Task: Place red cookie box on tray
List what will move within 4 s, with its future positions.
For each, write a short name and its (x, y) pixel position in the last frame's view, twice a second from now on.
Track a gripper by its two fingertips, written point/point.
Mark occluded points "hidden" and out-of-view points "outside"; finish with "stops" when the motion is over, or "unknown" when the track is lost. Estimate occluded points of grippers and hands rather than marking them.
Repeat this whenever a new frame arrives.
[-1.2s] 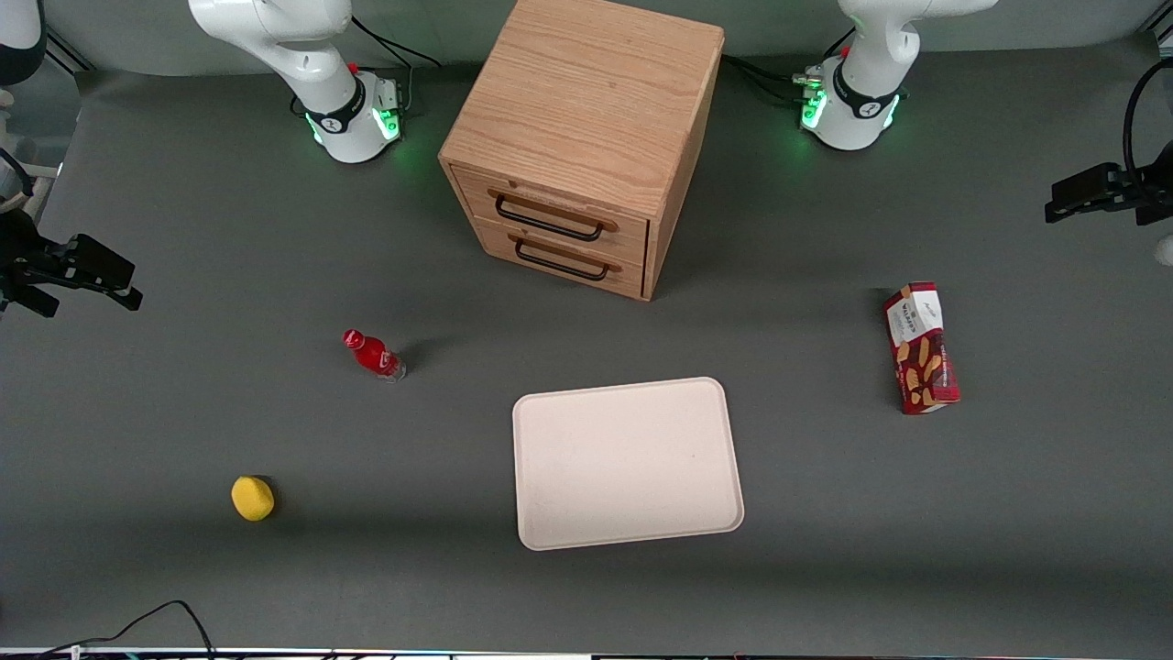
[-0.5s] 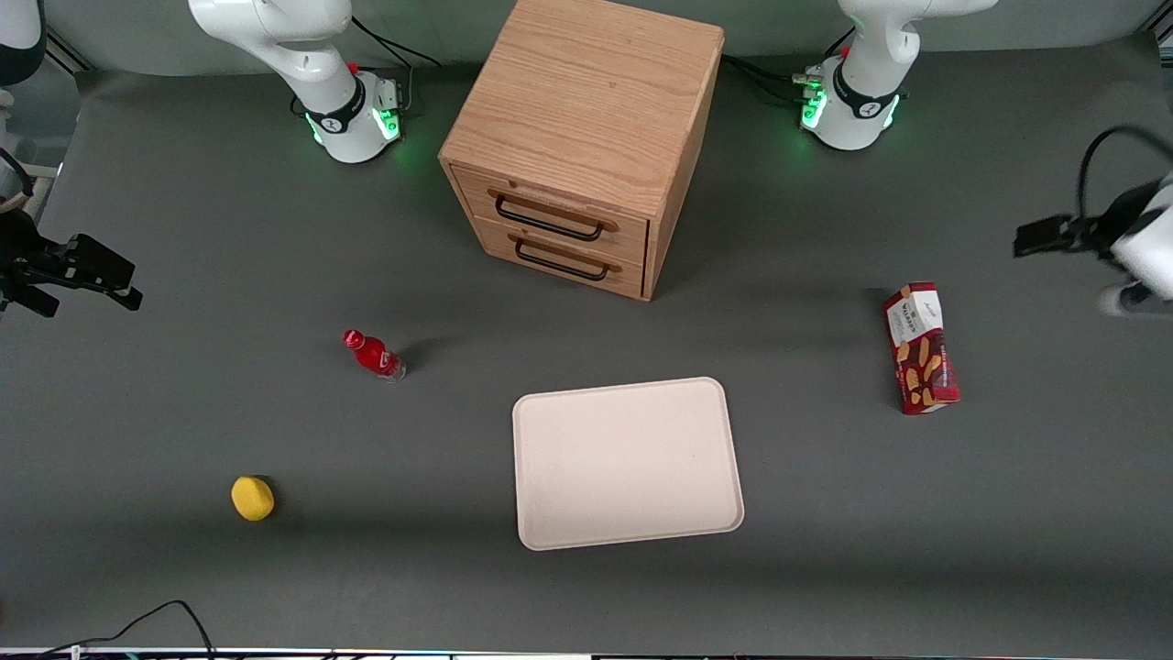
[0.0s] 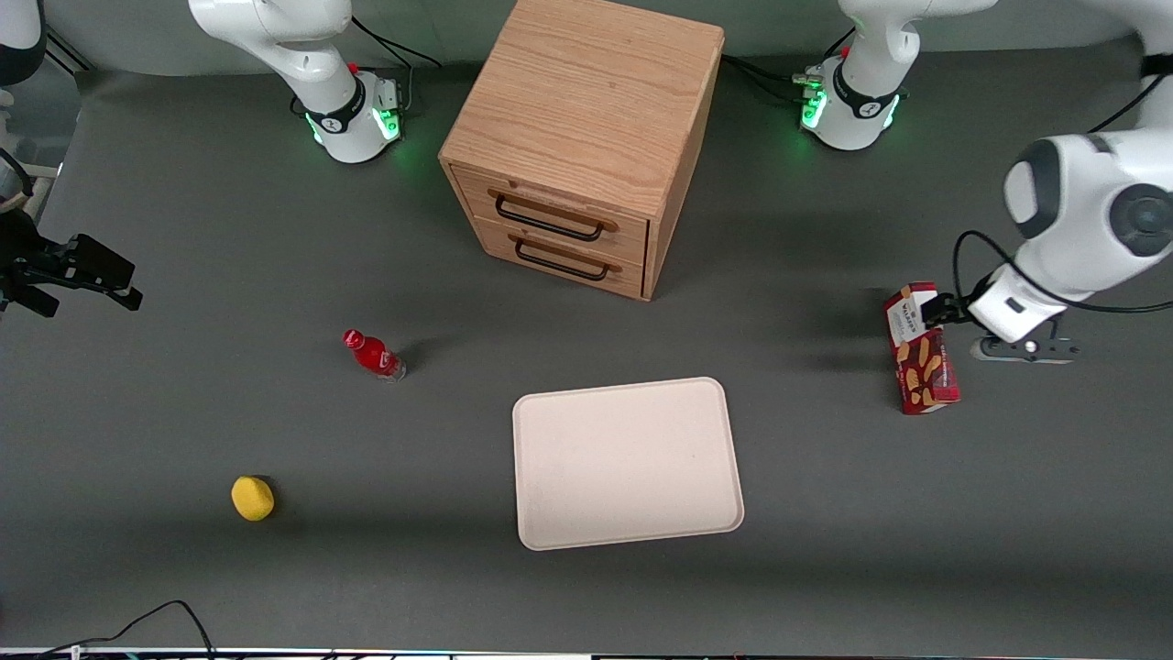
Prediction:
red cookie box: (922, 348) (922, 348) (938, 341) (949, 336) (842, 384) (734, 431) (718, 438) stops
gripper: (929, 325)/(986, 326) (899, 357)/(938, 359) (920, 359)/(928, 360) (966, 332)/(974, 332) (767, 379)/(775, 378) (719, 447)/(728, 446) (729, 443)/(778, 437) (853, 350)/(920, 342) (1010, 215)/(1087, 214)

